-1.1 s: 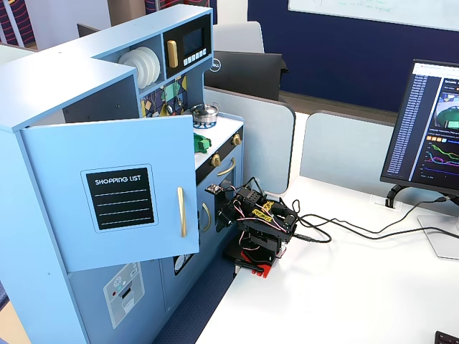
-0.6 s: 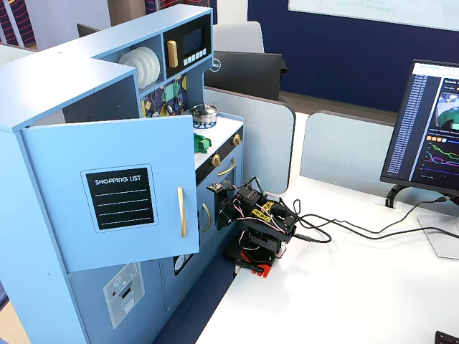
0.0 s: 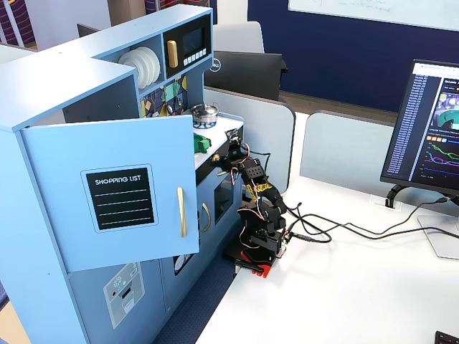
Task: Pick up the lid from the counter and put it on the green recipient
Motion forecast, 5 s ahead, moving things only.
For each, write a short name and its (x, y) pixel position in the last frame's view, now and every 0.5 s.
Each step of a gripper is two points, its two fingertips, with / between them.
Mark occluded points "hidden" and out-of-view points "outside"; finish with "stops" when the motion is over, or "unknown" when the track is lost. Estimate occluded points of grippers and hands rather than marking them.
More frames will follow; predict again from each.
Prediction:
green lid with handle: (188, 138) (188, 138) (188, 138) (188, 138) (187, 138) (184, 126) (172, 118) (161, 120) hidden hidden hidden
black robot gripper: (211, 164)/(213, 161) (203, 158)/(208, 154) (195, 151)/(203, 148) (189, 147)/(202, 142) (193, 146)/(199, 143) (193, 132)/(197, 129) (183, 127)/(187, 124) (174, 132)/(177, 129) (171, 141)/(174, 138) (170, 146)/(175, 142) (169, 145)/(177, 140)

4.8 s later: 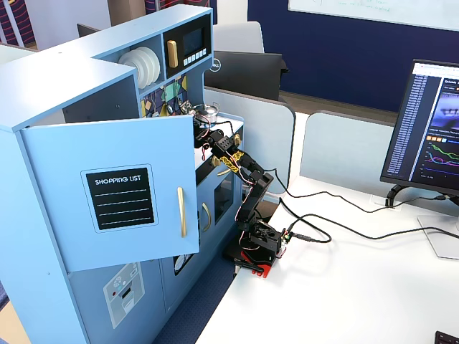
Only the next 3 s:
black robot gripper: (169, 146)/(177, 141) (169, 143)/(178, 138) (179, 130)/(187, 125) (202, 172)/(209, 168) (217, 214)/(220, 211) (216, 234)/(218, 231) (216, 234)/(218, 232)

